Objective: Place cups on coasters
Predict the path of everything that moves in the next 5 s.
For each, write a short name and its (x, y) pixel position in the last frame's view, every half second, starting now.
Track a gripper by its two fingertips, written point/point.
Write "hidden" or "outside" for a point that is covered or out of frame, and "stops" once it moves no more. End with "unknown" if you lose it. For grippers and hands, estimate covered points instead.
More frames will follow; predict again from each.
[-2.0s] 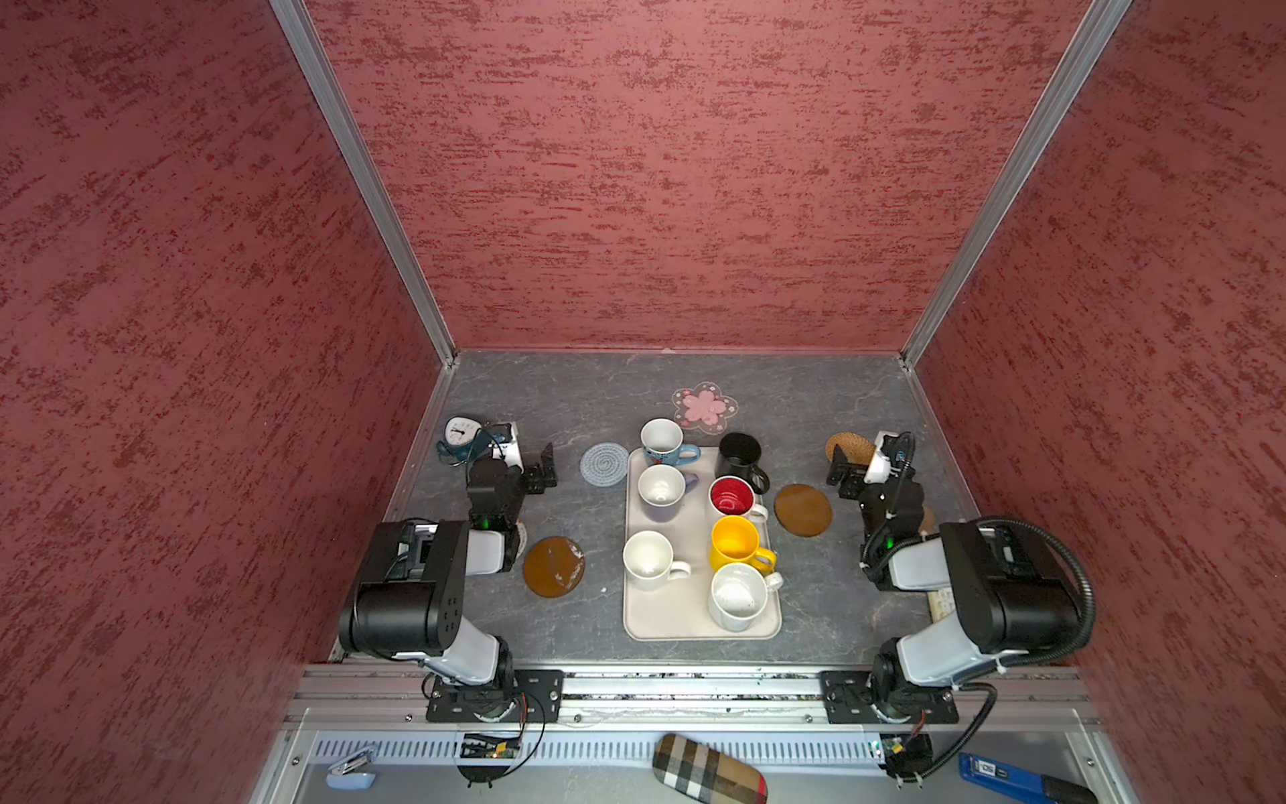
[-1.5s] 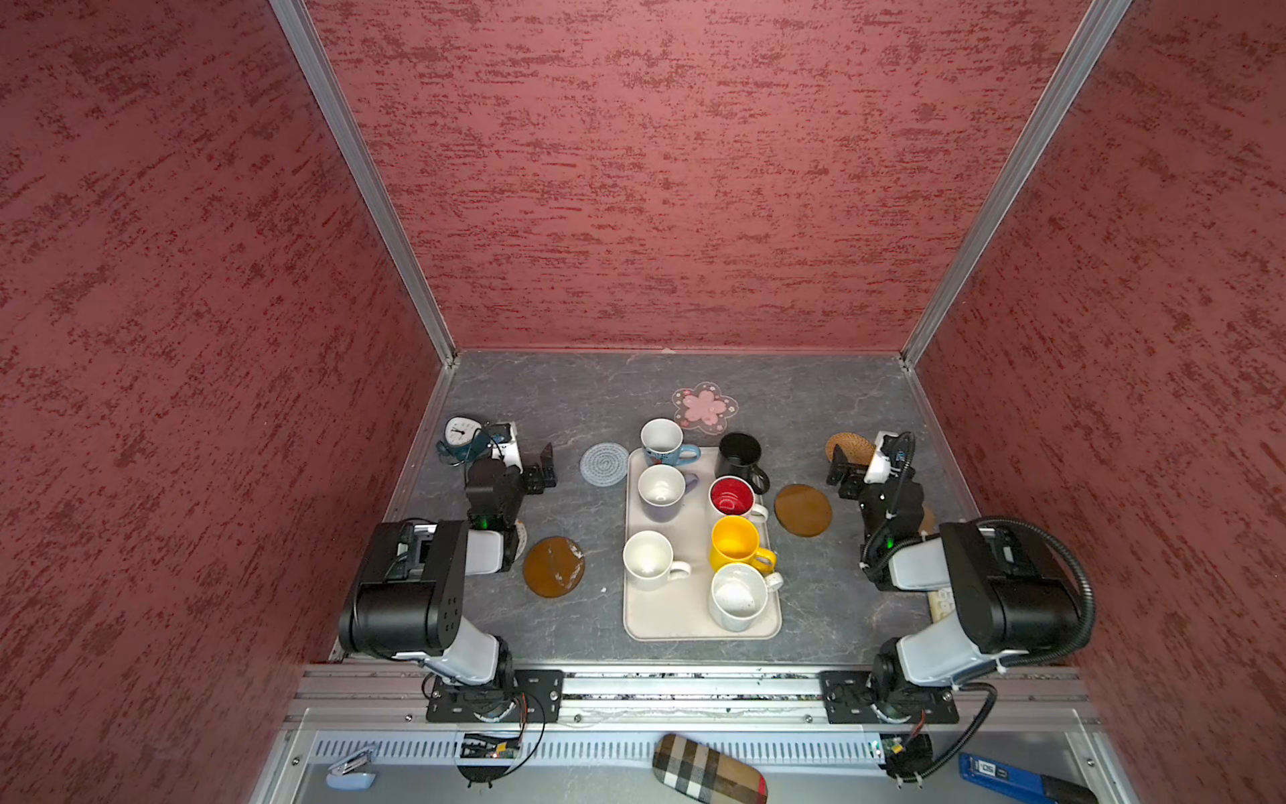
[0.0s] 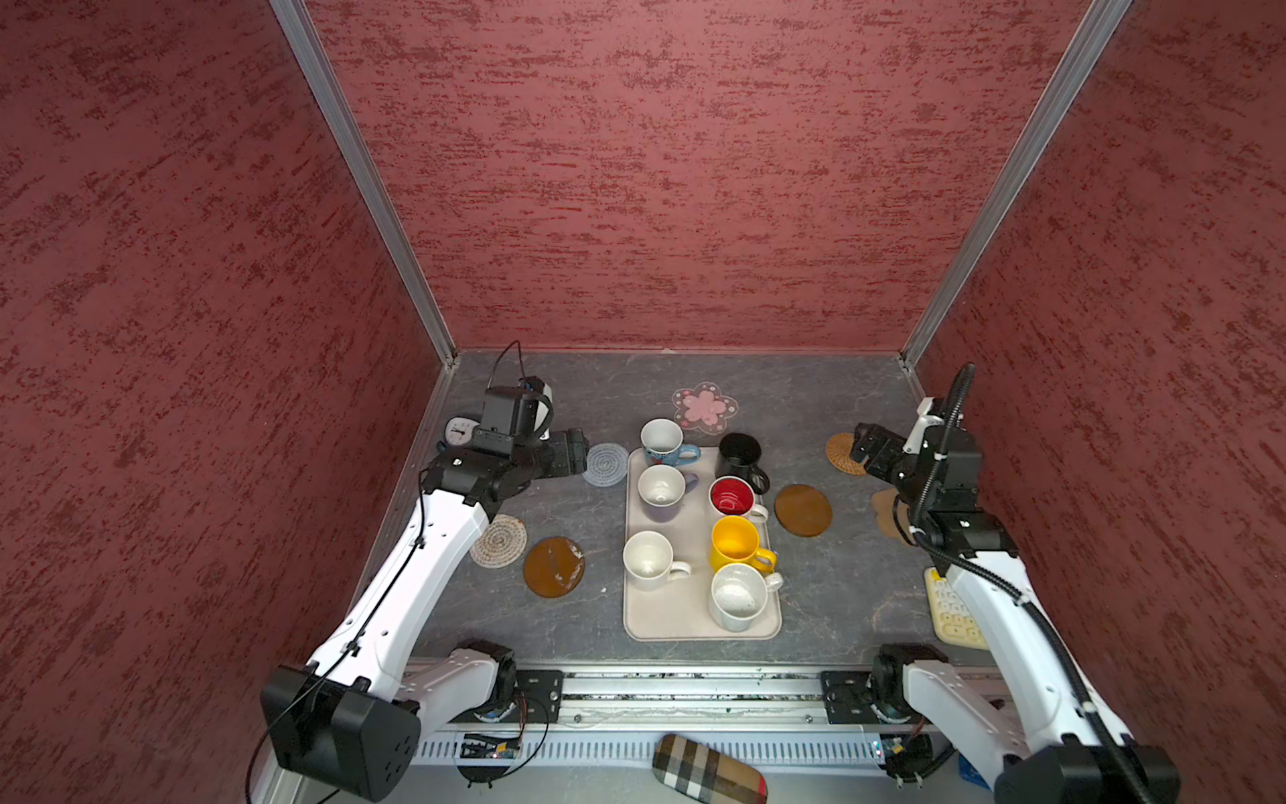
gray-blue round coaster: (605, 464) (605, 464) (604, 466) (603, 466) (604, 457) (613, 434) (624, 418) (642, 415) stops
robot's left gripper: (542, 449)/(586, 445) (554, 485)/(600, 480) (581, 459)/(611, 457) (592, 457)/(619, 456) (597, 450)/(624, 449) (604, 422)/(630, 421) (614, 407)/(638, 404) (635, 408)/(659, 404) (639, 404)/(667, 398) (636, 398)/(668, 390) (615, 370)/(659, 362)
robot's right gripper: (858, 426)/(902, 447) (842, 450)/(883, 469) (838, 449)/(882, 471) (836, 450)/(878, 471) (836, 451)/(878, 472) (836, 448)/(878, 470) (835, 447)/(877, 468) (828, 447)/(866, 468) (827, 446)/(864, 466) (823, 443)/(862, 463) (829, 460)/(871, 480)

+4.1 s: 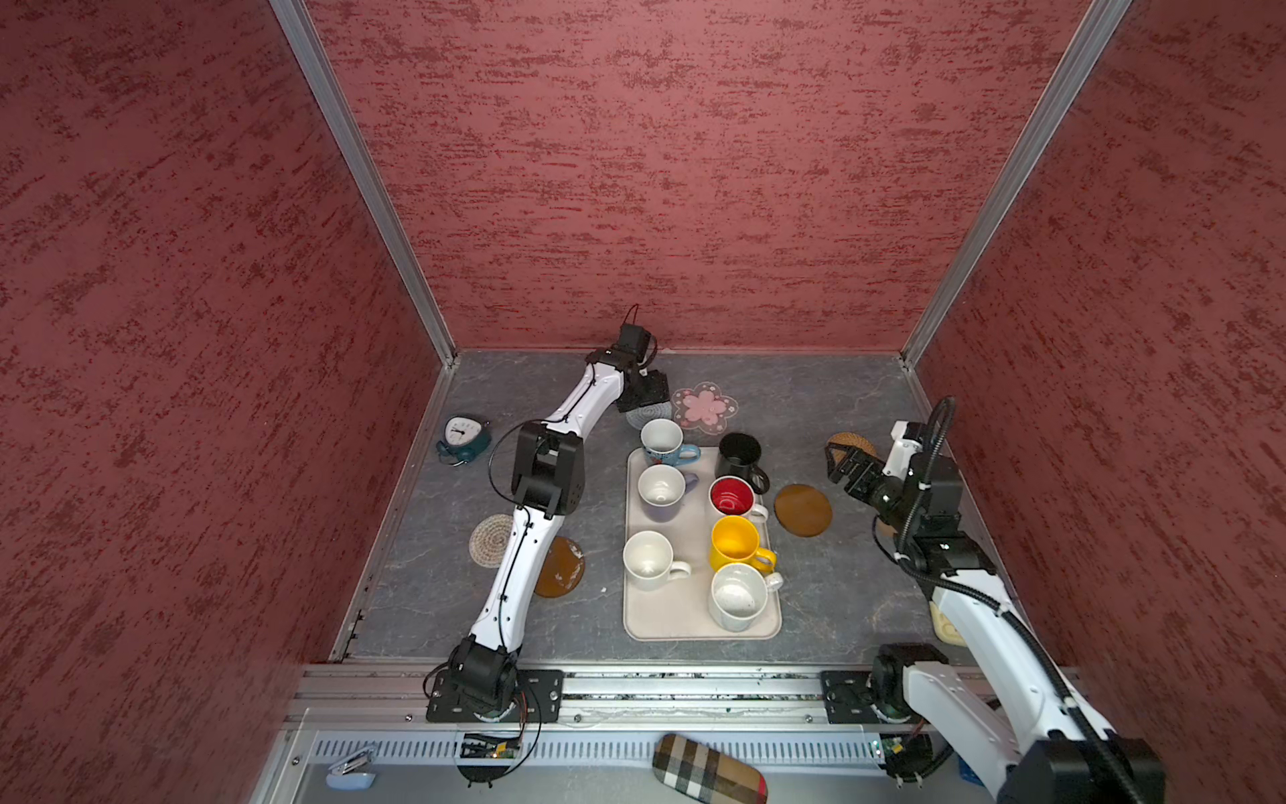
matte brown wooden coaster: (804, 509) (804, 509) (804, 509) (804, 509) (804, 509) (803, 508) (799, 502) (792, 486) (788, 464) (786, 444) (782, 426)
robot's left gripper: (640, 404)/(668, 397) (633, 389)/(669, 381) (608, 387)/(654, 379) (602, 484)/(651, 484) (585, 500)/(635, 498) (589, 509)/(637, 505) (588, 507)/(634, 501) (589, 507)/(634, 500) (585, 498)/(631, 492) (586, 490)/(632, 483) (592, 472)/(637, 463)
robot's right gripper: (827, 446)/(864, 466) (824, 444)/(863, 464) (826, 466)/(873, 486) (808, 508)/(854, 528) (793, 536)/(838, 552) (789, 532)/(832, 543) (784, 526)/(822, 533) (772, 509)/(809, 513) (774, 485)/(809, 488) (775, 466)/(810, 469) (766, 434)/(801, 437)

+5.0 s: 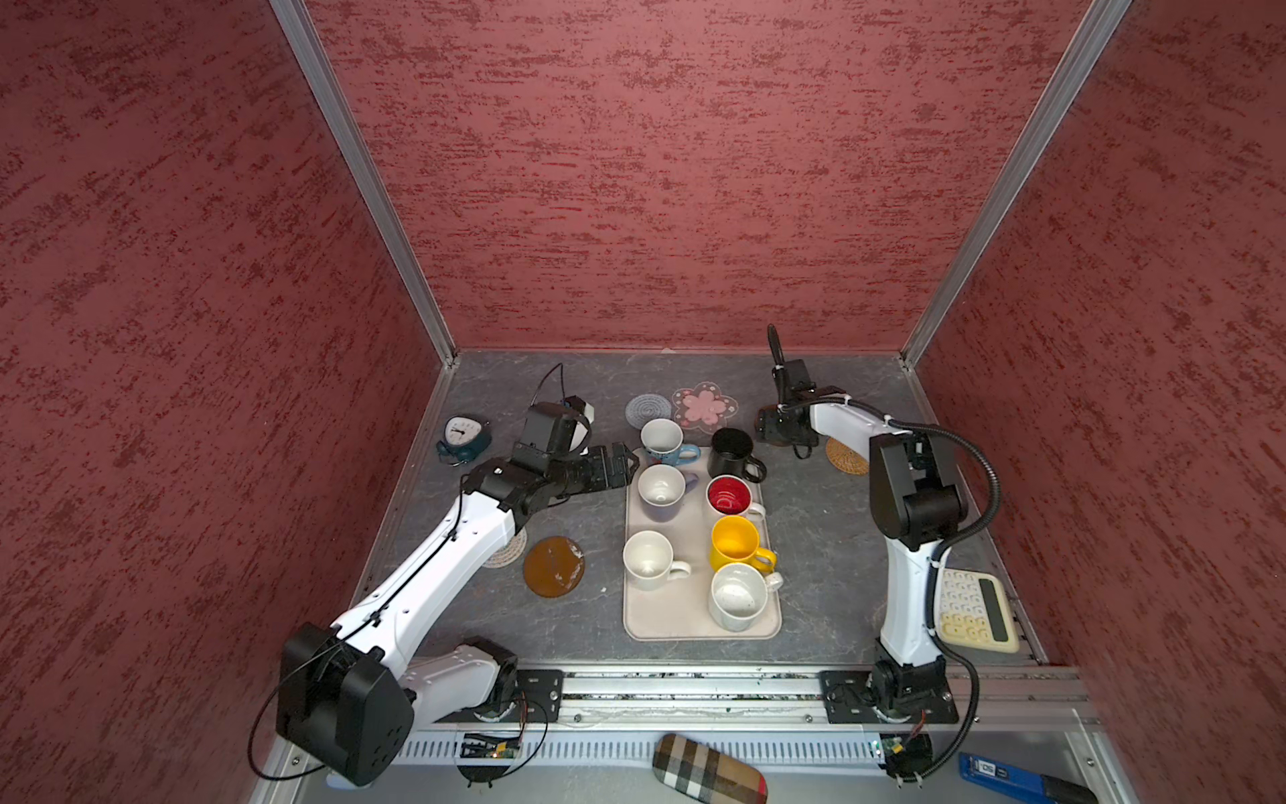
matte brown wooden coaster: (782, 426) (779, 425) (777, 424) (776, 424) (776, 424) (776, 424) (771, 421) (764, 416) stops
robot's left gripper: (592, 472)/(637, 463) (581, 446)/(626, 434) (580, 438)/(625, 425) (580, 439)/(624, 425) (575, 442)/(619, 427) (571, 451)/(614, 435) (565, 454)/(608, 438) (561, 455)/(604, 438) (563, 453)/(605, 436) (567, 454)/(609, 439) (573, 465)/(619, 456)
robot's right gripper: (766, 434)/(801, 437) (764, 419)/(806, 423) (783, 422)/(815, 437) (776, 413)/(798, 426) (772, 410)/(797, 426) (791, 428)/(811, 444) (789, 426)/(802, 437) (783, 419)/(792, 428) (774, 407)/(789, 420) (784, 414)/(804, 430) (811, 431)/(835, 447)

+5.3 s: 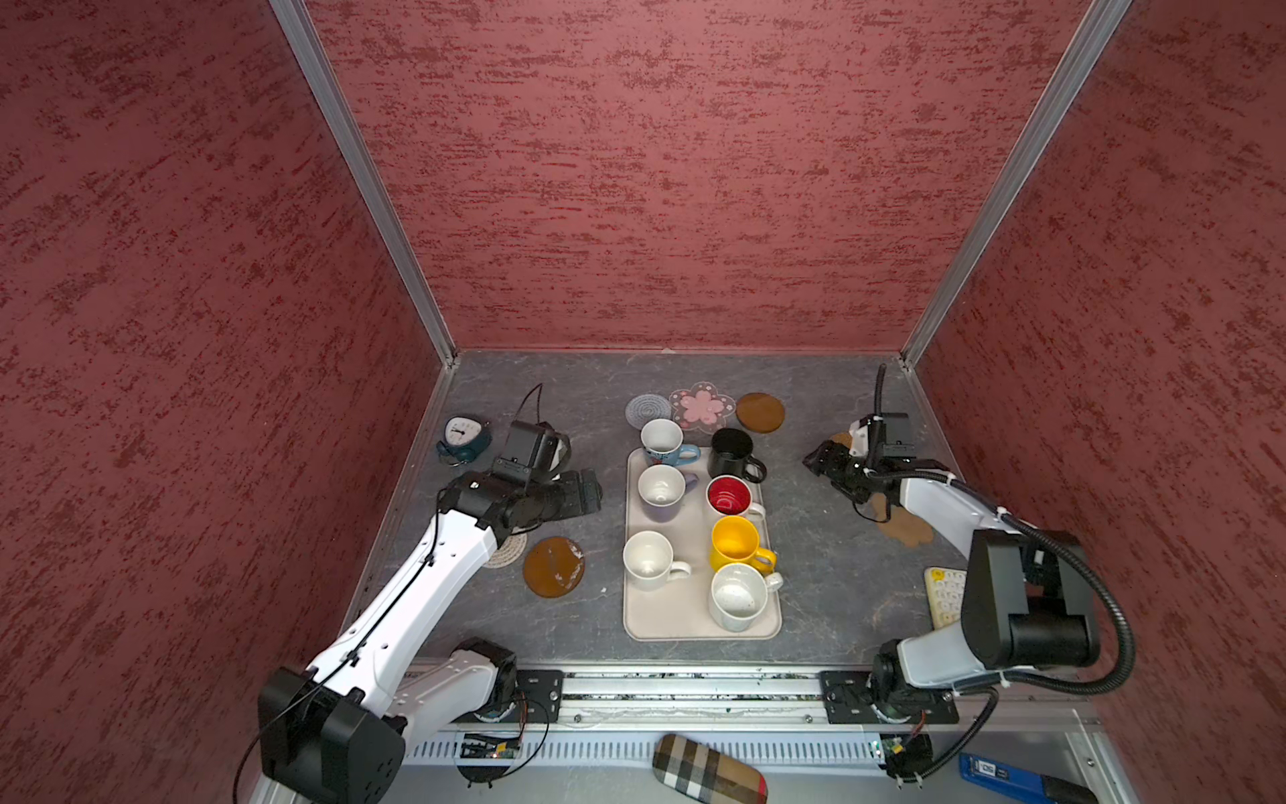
glossy brown coaster: (553, 567) (553, 567) (554, 565) (556, 562) (559, 559) (569, 539) (579, 518) (593, 497) (601, 488) (603, 479) (597, 460)
robot's left gripper: (552, 503)/(601, 492) (530, 549)/(583, 530) (526, 589)/(563, 566) (536, 603)/(562, 585) (547, 593)/(569, 576) (552, 572)/(572, 555) (563, 544)/(581, 526) (579, 510)/(596, 493) (589, 519)/(611, 498) (608, 508)/(623, 491) (602, 490)/(614, 474)
robot's right gripper: (805, 460)/(832, 479) (805, 423)/(830, 441) (806, 431)/(826, 448) stops

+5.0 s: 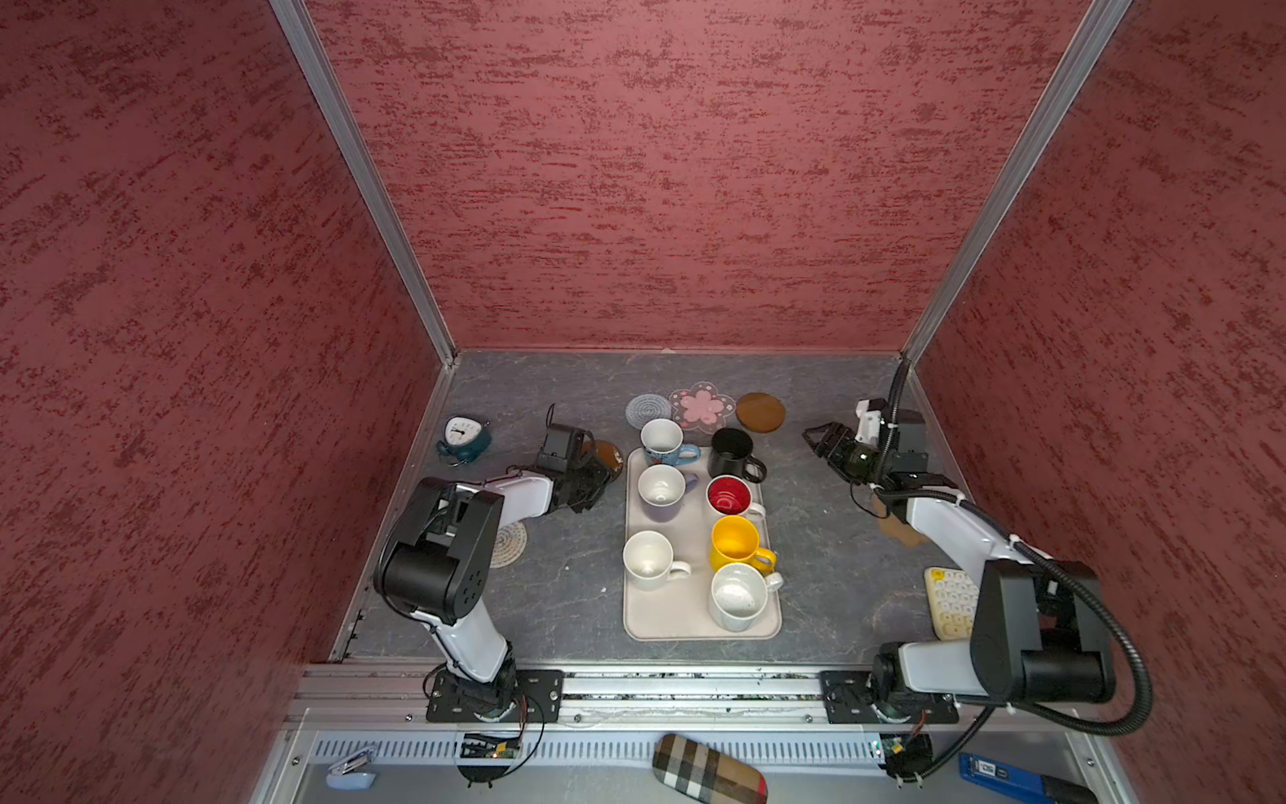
glossy brown coaster: (597, 460) (593, 438) (593, 424) stops
robot's left gripper: (602, 490)/(614, 474) (595, 466)/(604, 452) (592, 448)/(601, 436) (596, 440)/(605, 428) (583, 438)/(609, 417) (557, 414)/(579, 398) (558, 422)/(579, 409) (566, 420)/(584, 409) (575, 419)/(592, 410) (566, 421)/(593, 406) (543, 390)/(584, 369)

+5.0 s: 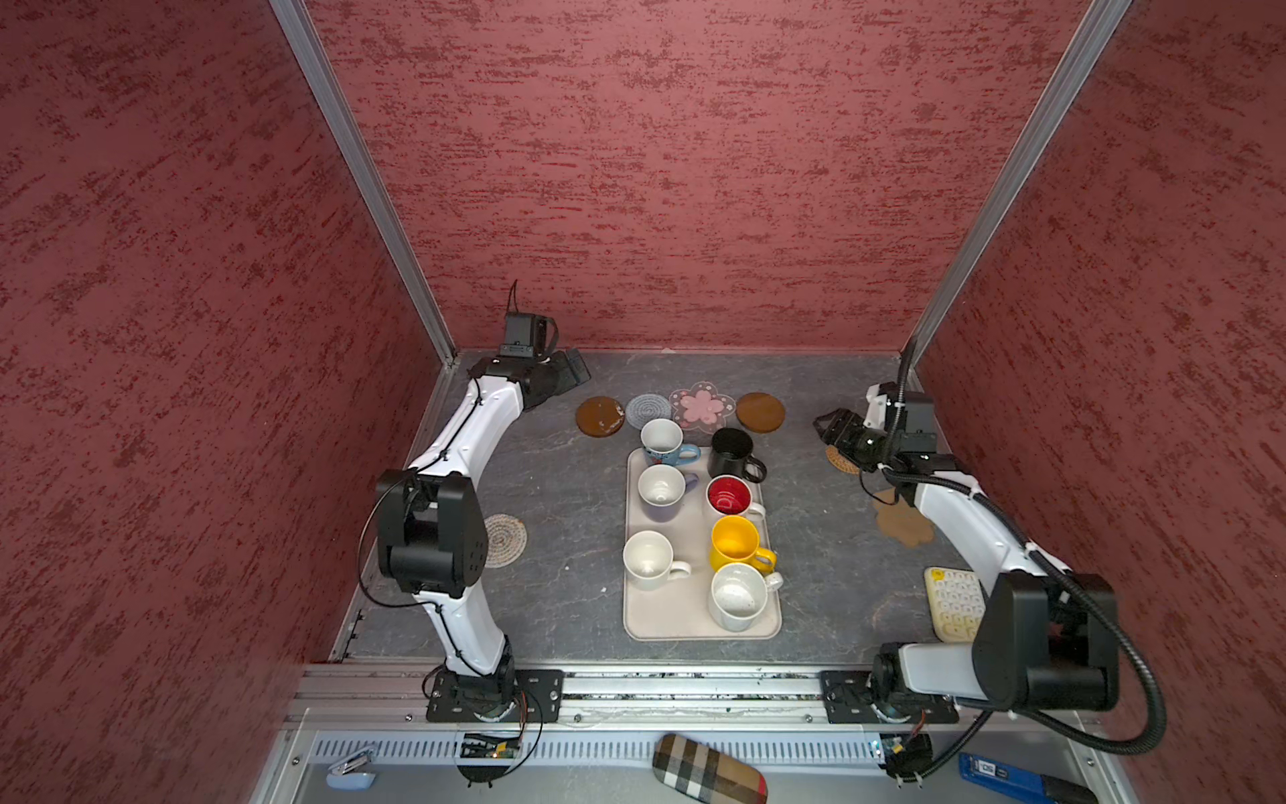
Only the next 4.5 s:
robot's left gripper: (543, 390)/(584, 369) (552, 401)/(600, 387) (568, 433)/(617, 426) (571, 450)/(619, 445) (569, 450)/(617, 445) (562, 446)/(611, 441) stops
robot's right gripper: (816, 421)/(839, 438) (847, 423)/(879, 440) (838, 436)/(866, 451) (842, 440)/(866, 454) (846, 444)/(869, 457) (842, 432)/(864, 444) (841, 425)/(869, 440) (842, 433)/(868, 446) (835, 441)/(862, 453) (828, 424)/(855, 435)

